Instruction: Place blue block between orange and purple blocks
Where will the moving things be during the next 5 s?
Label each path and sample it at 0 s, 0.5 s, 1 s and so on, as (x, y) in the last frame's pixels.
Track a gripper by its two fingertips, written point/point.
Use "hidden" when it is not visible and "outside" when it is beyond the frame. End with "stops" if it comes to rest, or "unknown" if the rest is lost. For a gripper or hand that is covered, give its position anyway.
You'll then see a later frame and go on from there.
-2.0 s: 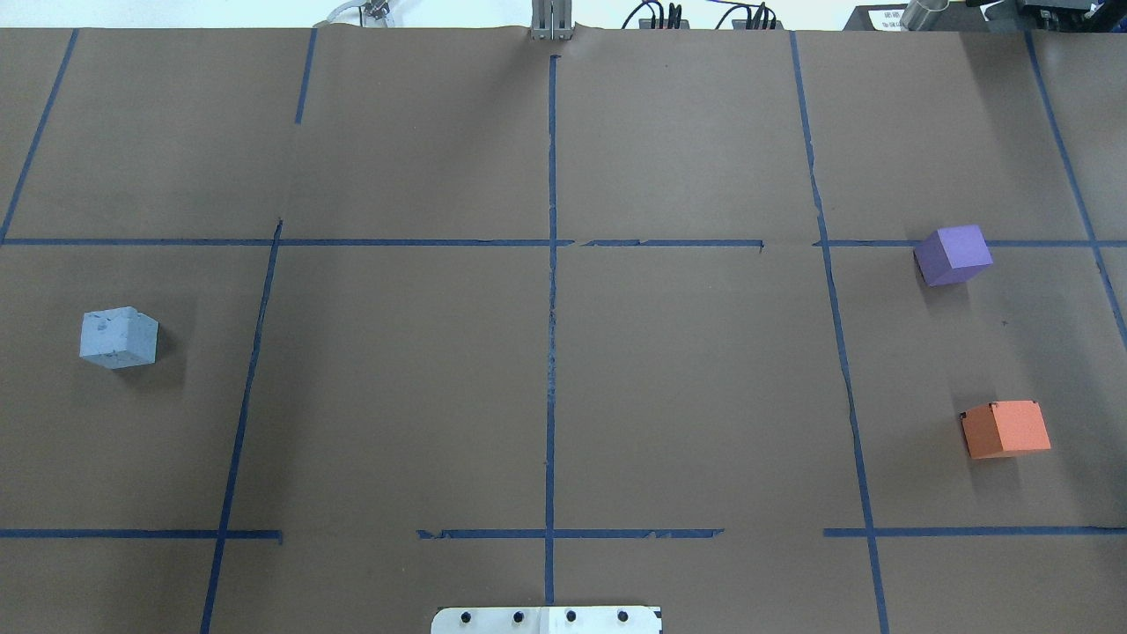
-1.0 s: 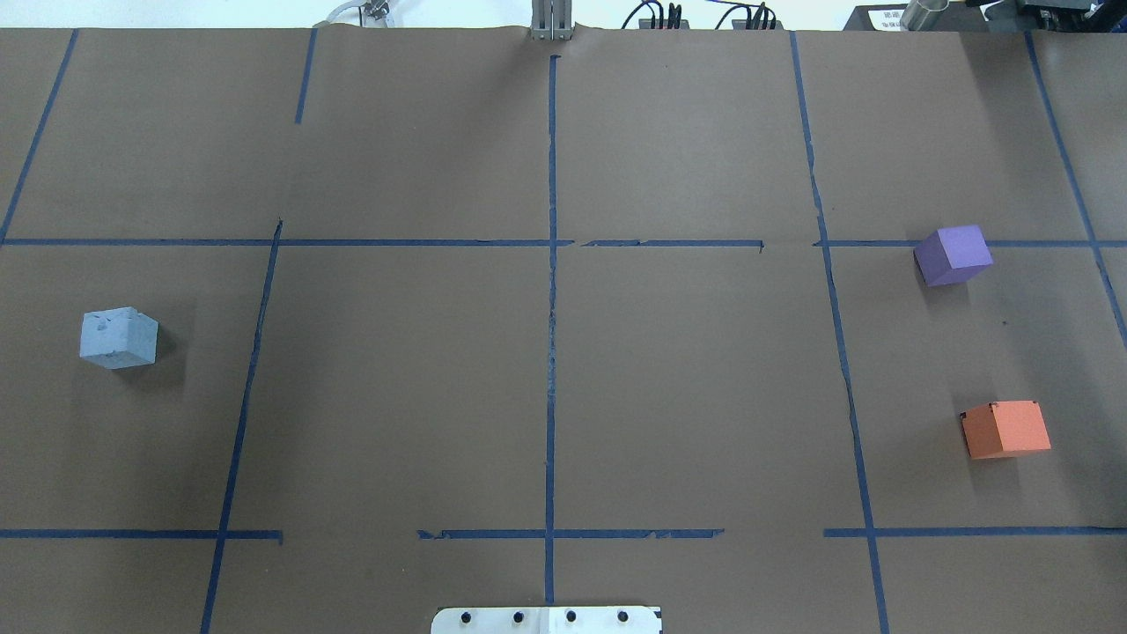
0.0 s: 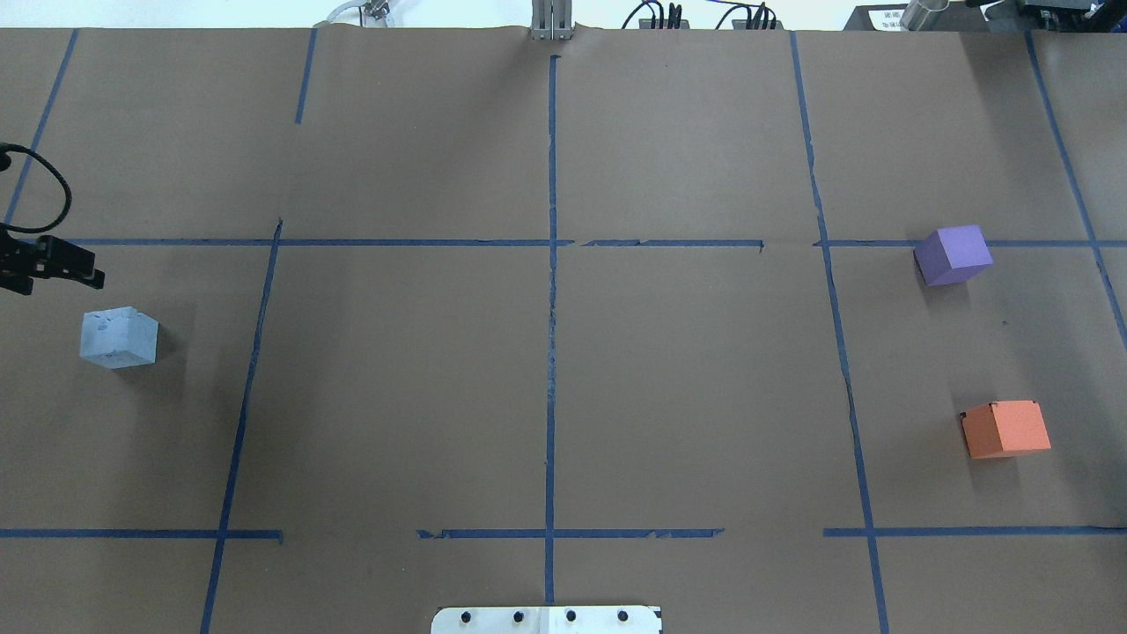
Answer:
light blue block: (118, 336) (118, 336) (118, 336) (150, 319) (291, 271) (466, 308) (550, 328) (548, 337) stops
robot's left gripper: (36, 288)/(102, 282) (78, 326)/(142, 320) (92, 348)/(156, 345) (132, 331)/(172, 330) (291, 284)/(331, 285) (472, 317)/(514, 317) (537, 342)/(578, 341) (530, 350)/(572, 350) (499, 300)/(566, 296) (339, 269)/(411, 273) (106, 241)/(179, 262)

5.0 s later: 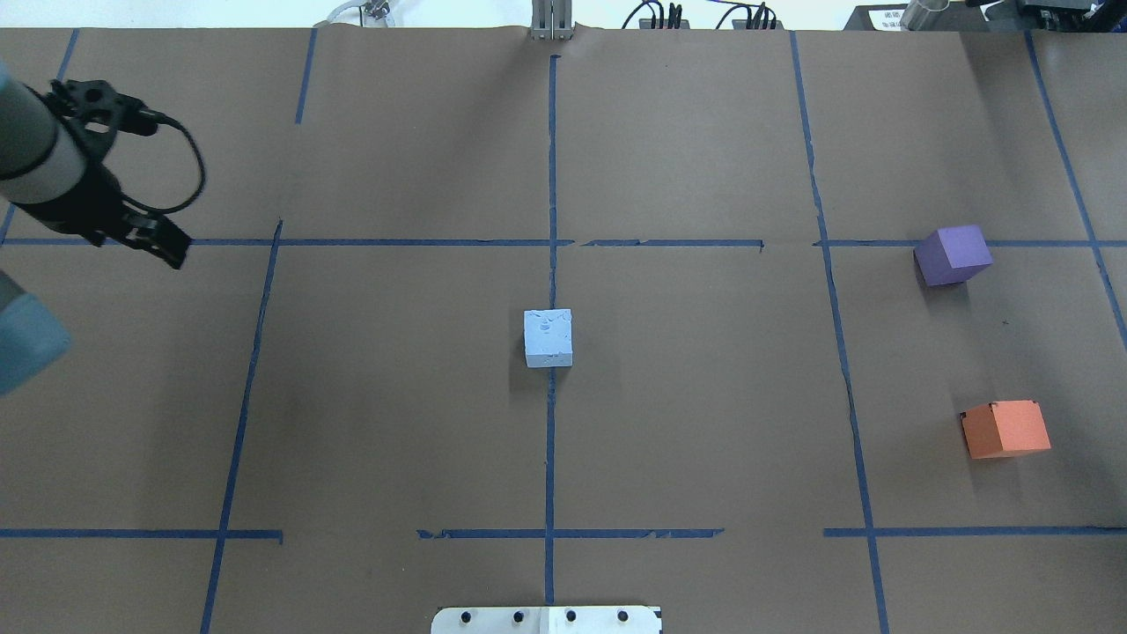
light blue block: (548, 338) (548, 338) (548, 338) (548, 338) (548, 338) (548, 338) (550, 335) (559, 322) (598, 303) (742, 287) (928, 298)
robot's left gripper: (106, 241)/(179, 262) outside outside outside stops
robot's right gripper: outside (1012, 243)/(1078, 237) (832, 258)/(905, 255) (650, 299)/(723, 299) (534, 295)/(604, 298) (507, 310)/(574, 311) (521, 343)/(586, 340) (530, 350)/(578, 347) (566, 310)/(607, 311) (720, 296)/(761, 291) (915, 306)/(957, 300)

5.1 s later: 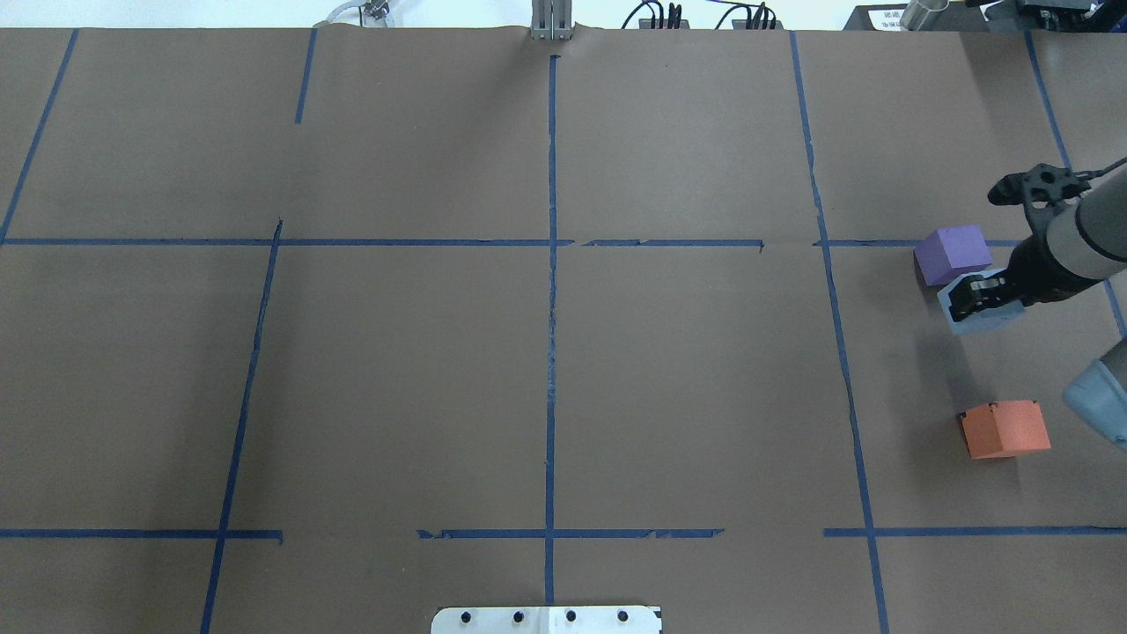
light blue block: (981, 301) (1009, 314) (995, 328) (984, 343) (977, 352) stops
robot's right gripper: (948, 315)/(989, 309) (980, 323)/(1021, 321) (966, 340)/(1007, 338) (957, 357)/(998, 354) (950, 355)/(999, 351) (967, 319)/(1033, 313) (1103, 282)/outside outside outside stops

